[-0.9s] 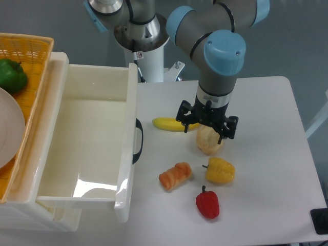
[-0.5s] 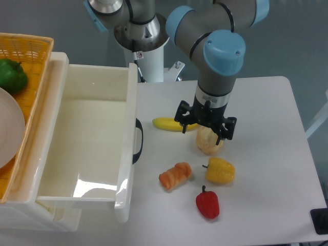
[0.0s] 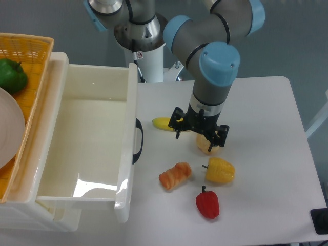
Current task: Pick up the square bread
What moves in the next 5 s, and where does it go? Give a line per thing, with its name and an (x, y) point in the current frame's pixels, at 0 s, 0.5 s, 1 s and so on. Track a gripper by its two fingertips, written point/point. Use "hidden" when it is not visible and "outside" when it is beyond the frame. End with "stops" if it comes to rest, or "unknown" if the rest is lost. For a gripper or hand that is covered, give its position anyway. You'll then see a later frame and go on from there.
orange-brown long bread roll: (175, 176) (175, 176) (175, 176) (175, 176) (175, 176) (175, 176) (175, 176) (176, 176) (179, 168) (184, 151) (189, 134)
gripper: (208, 148)/(178, 136) (202, 158)/(173, 146) (192, 167)/(168, 151) (191, 171)/(168, 154) (189, 178)/(166, 162) (185, 181)/(164, 164) (184, 181)/(165, 167) (174, 176)/(174, 176) (178, 172)/(178, 172) (185, 161)/(185, 161) (190, 134)/(190, 134)

